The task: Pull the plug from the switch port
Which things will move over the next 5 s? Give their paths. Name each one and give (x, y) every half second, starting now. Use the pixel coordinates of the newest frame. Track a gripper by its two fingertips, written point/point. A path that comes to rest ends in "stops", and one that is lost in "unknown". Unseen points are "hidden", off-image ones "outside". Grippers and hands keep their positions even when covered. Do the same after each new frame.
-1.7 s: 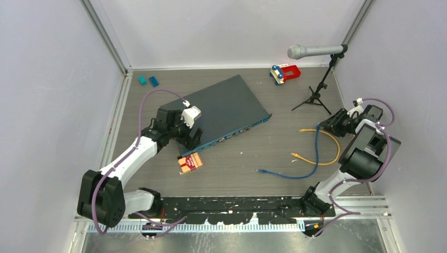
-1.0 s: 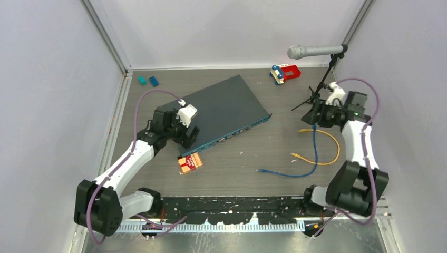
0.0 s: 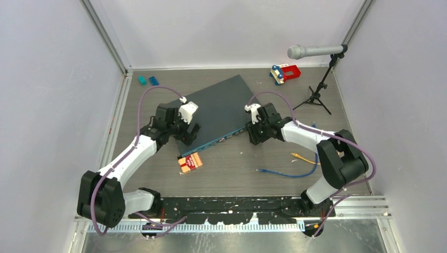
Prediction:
robot's right gripper: (252, 141)/(258, 137) (248, 130)/(255, 126) (247, 130)/(253, 126) (245, 131)/(250, 128) (245, 130)/(249, 127) (247, 129)/(249, 127) (247, 128)/(249, 127) (247, 129)/(250, 127) (247, 129)/(250, 127) (248, 129)/(250, 128) (251, 130)/(251, 130)

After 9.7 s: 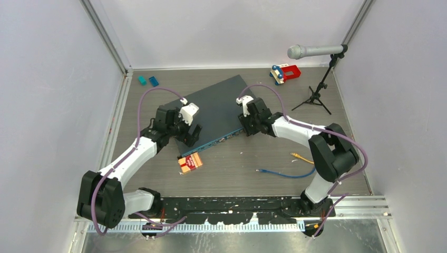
robot's left gripper: (184, 126)/(199, 138) (184, 126)/(199, 138) (184, 126)/(198, 138) (184, 126)/(198, 138) (184, 126)/(198, 139) (184, 126)/(199, 139) (184, 127)/(199, 139) (185, 127)/(199, 139) (187, 119)/(202, 131) (194, 110)/(209, 117) (196, 108)/(211, 114)
robot's right gripper: (245, 131)/(251, 128) (245, 130)/(249, 128) (247, 129)/(249, 128) (246, 130)/(248, 128) (246, 130)/(249, 129) (249, 131)/(250, 130) (249, 131)/(252, 129) (253, 119)/(257, 118) (253, 125)/(259, 124) (253, 124)/(257, 125) (250, 128)/(254, 129)

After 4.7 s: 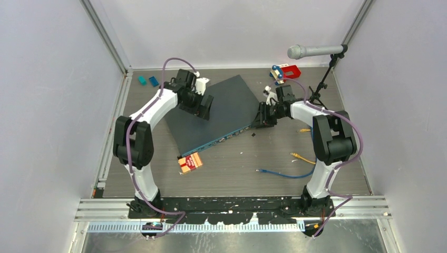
robot's right gripper: (252, 126)/(256, 127) (250, 129)/(253, 130) (249, 129)/(253, 129) (249, 132)/(253, 131) (253, 130)/(259, 128) (246, 134)/(252, 132) (248, 131)/(253, 129) stops

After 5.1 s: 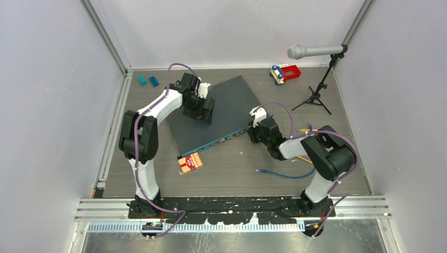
robot's left gripper: (197, 118)/(211, 122) (218, 125)/(228, 137) (226, 123)/(234, 137) (226, 122)/(233, 135) (226, 123)/(233, 134) (227, 120)/(234, 130) (223, 116)/(235, 129) (211, 108)/(224, 120) (208, 109)/(221, 121) stops
robot's right gripper: (249, 131)/(251, 130) (249, 133)/(251, 132) (249, 133)/(251, 132) (249, 133)/(251, 132) (250, 133)/(252, 132) (253, 133)/(253, 133) (247, 129)/(252, 126) (238, 129)/(244, 125) (237, 133)/(243, 128) stops

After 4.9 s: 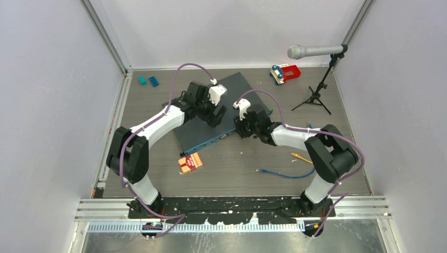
robot's left gripper: (207, 110)/(220, 122) (207, 111)/(220, 123) (207, 111)/(220, 123) (207, 111)/(220, 123) (207, 113)/(219, 124) (205, 124)/(216, 137) stops

